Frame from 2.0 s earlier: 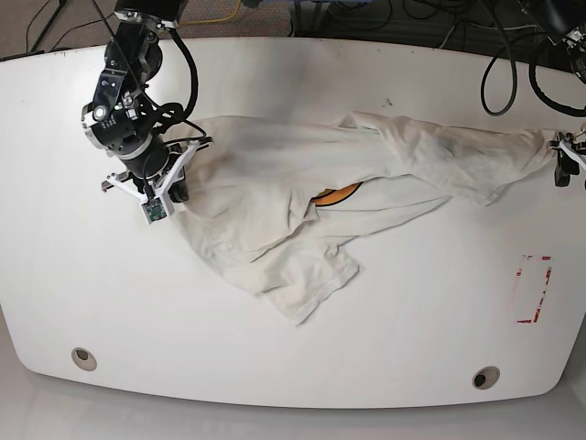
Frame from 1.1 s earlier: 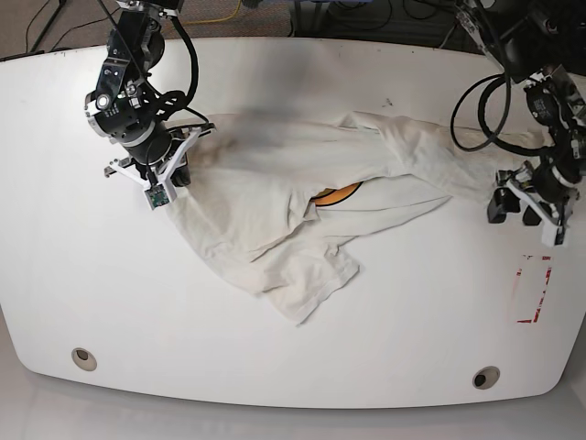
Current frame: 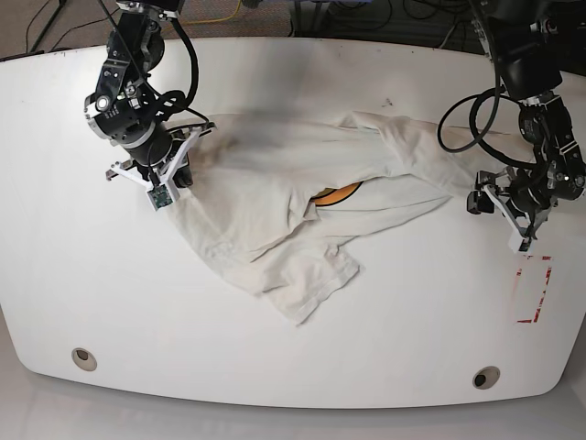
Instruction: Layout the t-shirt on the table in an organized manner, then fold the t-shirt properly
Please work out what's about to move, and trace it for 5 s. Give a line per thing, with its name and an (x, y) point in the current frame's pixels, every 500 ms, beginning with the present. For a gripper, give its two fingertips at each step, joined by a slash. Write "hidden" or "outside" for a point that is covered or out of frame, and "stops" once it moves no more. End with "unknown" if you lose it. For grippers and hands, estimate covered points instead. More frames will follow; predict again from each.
white printed t-shirt: (325, 191) (325, 191) (325, 191) (324, 193) (323, 195) (324, 199) (332, 216) (338, 292) (357, 374) (350, 404) (316, 351)
robot's left gripper: (501, 219)/(471, 214) (492, 204)/(463, 196) (491, 200)/(463, 193) (476, 196)/(475, 196) (497, 213)/(495, 213) (512, 227)/(510, 226) (556, 262)/(554, 262) outside outside outside outside
robot's right gripper: (187, 186)/(185, 186) (186, 186)/(185, 186) (189, 185)/(187, 186) (187, 185)/(185, 186) (183, 185)/(182, 186) (171, 205)/(169, 205) (156, 253)/(155, 254) (113, 359)/(112, 360) outside outside (24, 398)/(22, 399)

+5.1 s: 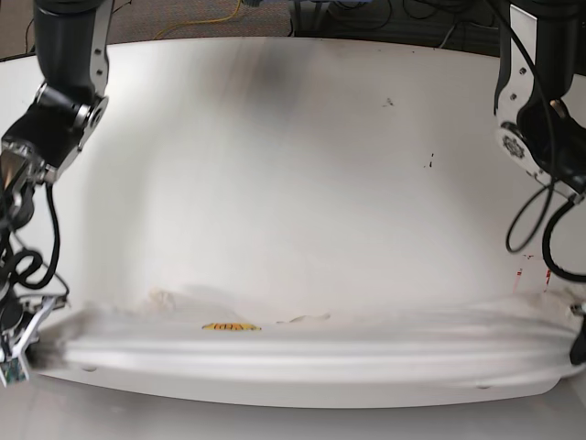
white printed t-shirt: (309, 340) (307, 234) (311, 192) (311, 184) (311, 181) stops
robot's left gripper: (579, 363)/(578, 363) (541, 213)/(540, 213) (529, 151)/(528, 150) (530, 146)/(527, 145) (541, 139)/(520, 135) (556, 135)/(536, 131) (557, 184)/(536, 179) (573, 189)/(551, 186) outside/(566, 171) (571, 166)/(549, 167) (571, 170)/(550, 171)
robot's right gripper: (30, 362)/(28, 363) (79, 199)/(77, 199) (98, 145)/(97, 145) (114, 131)/(86, 135) (99, 125)/(70, 127) (103, 110)/(74, 112) (98, 119)/(70, 119) (74, 162)/(45, 160) (122, 212)/(91, 218) (160, 223)/(131, 228) (154, 211)/(127, 215)

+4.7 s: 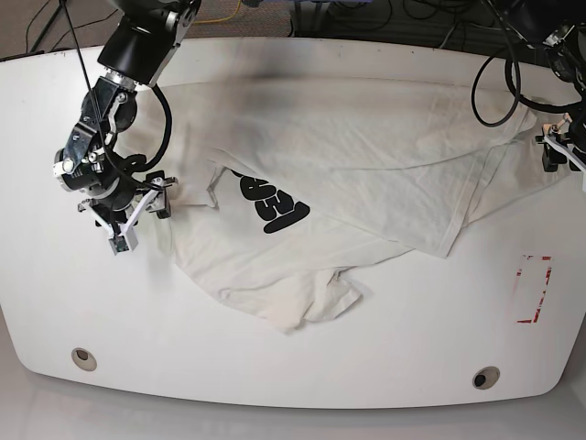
robot's left gripper: (571, 173)/(550, 173) (571, 170)/(550, 171) (567, 172)/(545, 172) (563, 174)/(541, 174) (562, 174)/(540, 174) (563, 174)/(540, 173) (563, 174)/(541, 174) (555, 177)/(532, 175) (538, 198)/(516, 196) (536, 203)/(513, 201) (536, 203)/(513, 201)
robot's right gripper: (162, 217)/(135, 222) (161, 206)/(135, 210) (162, 200)/(136, 203) (155, 205)/(134, 208) (144, 213)/(105, 212) (149, 207)/(118, 205) (145, 207)/(140, 207) (124, 213)/(121, 213) (124, 205)/(120, 206) (149, 194)/(121, 196) (136, 184)/(103, 189)

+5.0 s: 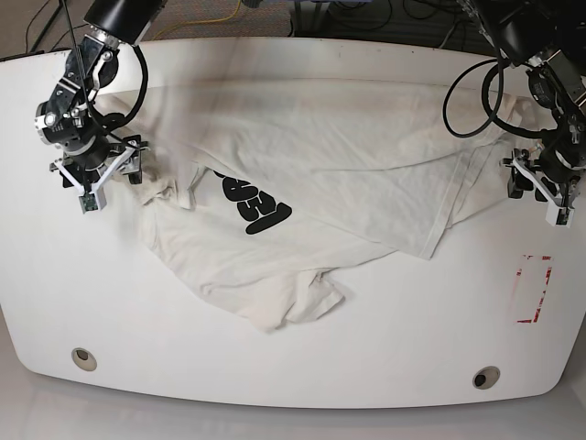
white printed t-shirt: (302, 179) (302, 179) (302, 179) (302, 179) (301, 180) (301, 180) (301, 180) (301, 180) (303, 180) (310, 192) (313, 208)
robot's left gripper: (536, 203)/(513, 201) (536, 203)/(513, 200) (536, 203)/(513, 200) (536, 202)/(513, 199) (524, 216)/(502, 215) (495, 250)/(475, 255) (443, 263)/(424, 267) (426, 261)/(407, 263) (423, 260)/(422, 260) (436, 285)/(435, 286) (434, 316)/(433, 316)
robot's right gripper: (136, 184)/(103, 189) (146, 164)/(112, 170) (149, 167)/(131, 169) (131, 176)/(130, 177) (124, 172)/(123, 172) (131, 168)/(130, 168) (133, 168)/(131, 168) (131, 168)/(130, 168) (131, 169)/(130, 169) (128, 187)/(127, 187) (122, 212)/(121, 213)

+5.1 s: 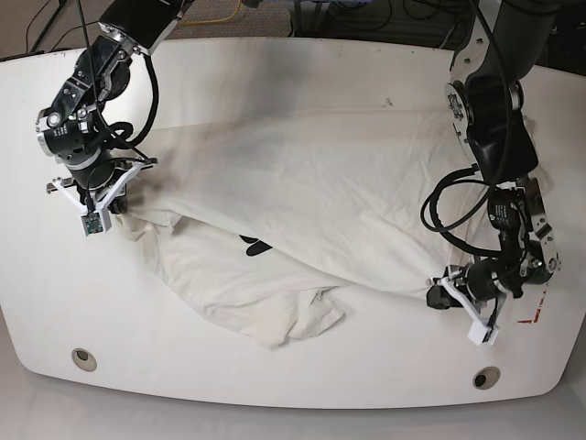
white printed t-shirt: (314, 211) (305, 208) (296, 204) (304, 188) (311, 168) (311, 155) (313, 154) (312, 160) stops
robot's left gripper: (438, 307)/(437, 307) (493, 271)/(492, 271) (485, 177)/(484, 177) (473, 95)/(472, 94) (462, 40)/(462, 40) (464, 6)/(463, 6) outside (500, 32)/(485, 28) (543, 117)/(527, 114) (579, 166)/(561, 168) (533, 180)/(514, 181)
robot's right gripper: (117, 212)/(116, 212) (103, 199)/(102, 199) (106, 169)/(105, 169) (109, 152)/(108, 152) (114, 114)/(113, 115) (117, 91)/(115, 91) (130, 87)/(99, 93) (126, 113)/(92, 118) (143, 171)/(108, 178) (188, 195)/(156, 204) (202, 208)/(187, 212)

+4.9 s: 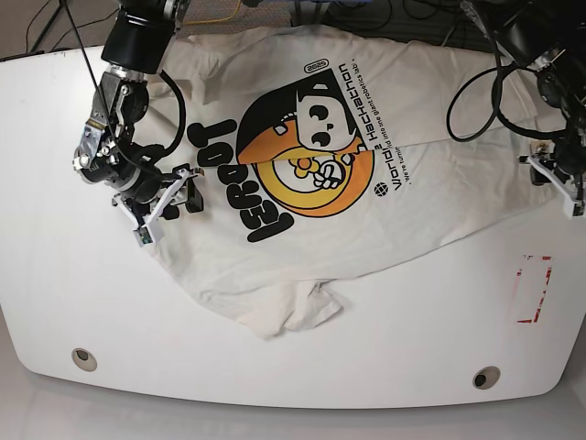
white printed t-shirt: (310, 163) (310, 163) (309, 170) (304, 176) (301, 179) (300, 180) (300, 184) (298, 197) (298, 212) (303, 211) (308, 208)
robot's left gripper: (550, 184)/(531, 185) (509, 185)/(491, 184) (493, 232)/(476, 231) (469, 258)/(453, 256) (478, 273)/(460, 269) (478, 235)/(459, 227) (455, 184)/(437, 177) (467, 217)/(450, 213) (472, 237)/(456, 232) (475, 228)/(459, 222) (484, 220)/(466, 211)
robot's right gripper: (200, 211)/(181, 216) (204, 202)/(190, 207) (200, 204)/(187, 208) (169, 216)/(156, 218) (146, 230)/(132, 233) (160, 191)/(145, 196) (174, 173)/(159, 177) (180, 193)/(166, 195) (182, 207)/(169, 209) (168, 200)/(154, 203) (173, 166)/(146, 177)

